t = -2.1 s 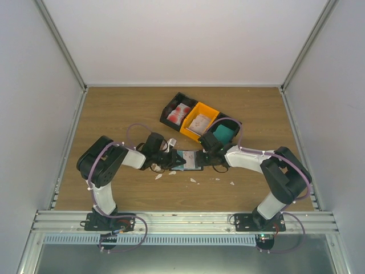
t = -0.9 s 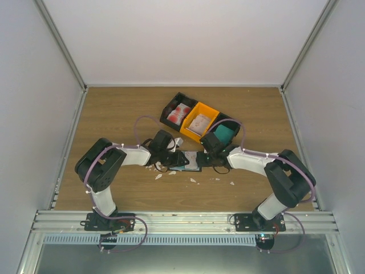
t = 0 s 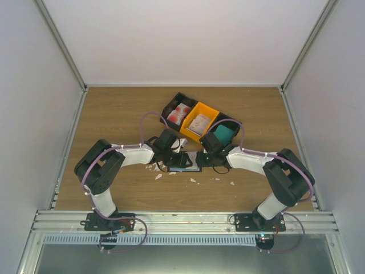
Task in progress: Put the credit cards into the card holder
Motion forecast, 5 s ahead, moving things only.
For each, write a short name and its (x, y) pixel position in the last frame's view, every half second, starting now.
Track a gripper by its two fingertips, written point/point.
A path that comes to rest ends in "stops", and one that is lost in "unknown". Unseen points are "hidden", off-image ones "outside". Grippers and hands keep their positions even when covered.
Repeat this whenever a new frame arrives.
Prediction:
robot's left gripper: (185, 164)/(192, 165) (185, 164)/(191, 165) (184, 162)/(193, 164) (164, 144)/(183, 147) (148, 151)/(166, 149) (161, 159)/(169, 157) (167, 163)/(173, 162) (170, 163)/(174, 162) (171, 163)/(175, 162) (175, 164)/(179, 162) (178, 162)/(182, 160)
robot's right gripper: (196, 160)/(204, 160) (195, 161)/(203, 160) (196, 156)/(205, 156) (198, 148)/(210, 147) (183, 149)/(194, 146) (178, 158)/(185, 156) (182, 161)/(185, 160) (184, 160)/(184, 160) (184, 160)/(184, 160) (184, 160)/(185, 160) (187, 160)/(188, 160)

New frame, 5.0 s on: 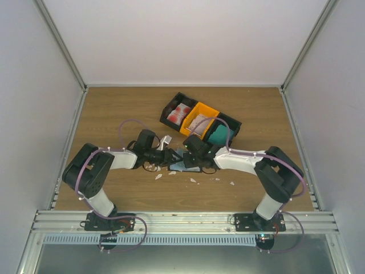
teal credit card: (182, 158) (188, 160) (191, 160) stops
robot's left gripper: (178, 161)/(182, 160) (185, 161)/(192, 160) (188, 161)/(196, 160) (162, 145)/(176, 143) (149, 152)/(164, 149) (150, 155)/(164, 151) (151, 155)/(164, 152) stops
robot's right gripper: (187, 159)/(189, 159) (204, 146)/(209, 146) (210, 142)/(218, 142) (186, 122)/(200, 114) (184, 135)/(195, 125) (184, 138)/(194, 128) (184, 140)/(192, 131) (185, 138)/(191, 131) (186, 135)/(191, 131) (186, 139)/(194, 130) (186, 139)/(193, 132)

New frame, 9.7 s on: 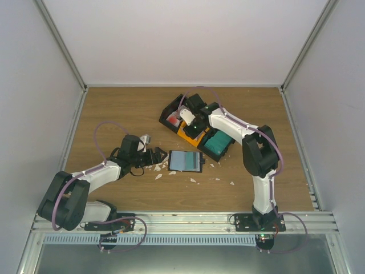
white patterned credit card: hidden hidden (191, 132) (189, 138) (185, 138) (182, 141) (183, 149) (184, 154) (183, 156) (186, 159) (190, 161)
robot's left gripper: (153, 158)/(166, 154) (153, 157)/(167, 154) (158, 150)/(170, 148) (167, 140)/(174, 144) (172, 140)/(175, 144) (177, 139)/(177, 141) (179, 144)/(179, 144) (180, 153)/(180, 153) (179, 153)/(179, 155) (167, 152)/(175, 153) (168, 158)/(174, 158)
robot's right gripper: (187, 135)/(189, 133) (189, 128)/(189, 128) (191, 131)/(191, 131) (189, 136)/(189, 136) (186, 135)/(186, 135) (182, 142)/(182, 142) (181, 149)/(182, 144) (187, 156)/(188, 153) (185, 156)/(185, 156) (190, 154)/(190, 154) (193, 160)/(193, 160)

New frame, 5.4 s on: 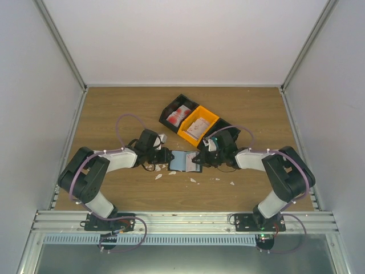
white patterned credit card: (191, 162) (189, 161) (186, 160) (183, 159) (179, 160) stops
robot's left gripper: (169, 158)/(174, 157) (171, 159)/(172, 159) (171, 159)/(172, 159) (171, 159)/(172, 159) (171, 160)/(172, 159) (171, 160)/(173, 160) (171, 158)/(175, 158) (162, 156)/(174, 155) (157, 158)/(172, 156) (159, 160)/(174, 158) (164, 161)/(175, 158)
robot's right gripper: (193, 160)/(193, 160) (191, 160)/(191, 160) (188, 158)/(188, 158) (185, 158)/(186, 159) (181, 158)/(182, 159) (182, 157)/(189, 160) (183, 158)/(191, 159) (193, 154)/(205, 154) (207, 158)/(214, 158) (209, 153)/(219, 154) (200, 157)/(211, 157)

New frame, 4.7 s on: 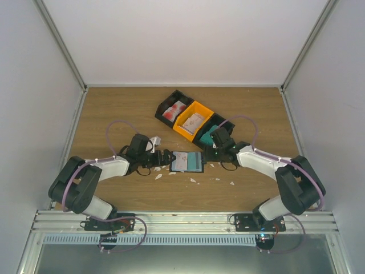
black card holder: (187, 162) (187, 162) (187, 162) (187, 162) (187, 162) (186, 162) (185, 160) (183, 157) stops
robot's left gripper: (161, 161)/(175, 158) (165, 162)/(174, 159) (165, 162)/(173, 160) (165, 162)/(174, 160) (165, 162)/(174, 160) (167, 163)/(174, 161) (168, 163)/(174, 161) (170, 161)/(175, 160) (168, 160)/(173, 159) (159, 160)/(165, 159) (163, 160)/(169, 159)
robot's right gripper: (203, 154)/(215, 154) (201, 158)/(210, 158) (202, 160)/(211, 160) (213, 150)/(223, 152) (208, 150)/(219, 151) (201, 160)/(206, 161) (203, 158)/(203, 158) (194, 150)/(195, 150) (179, 154)/(179, 154) (172, 156)/(177, 156) (171, 154)/(177, 155)

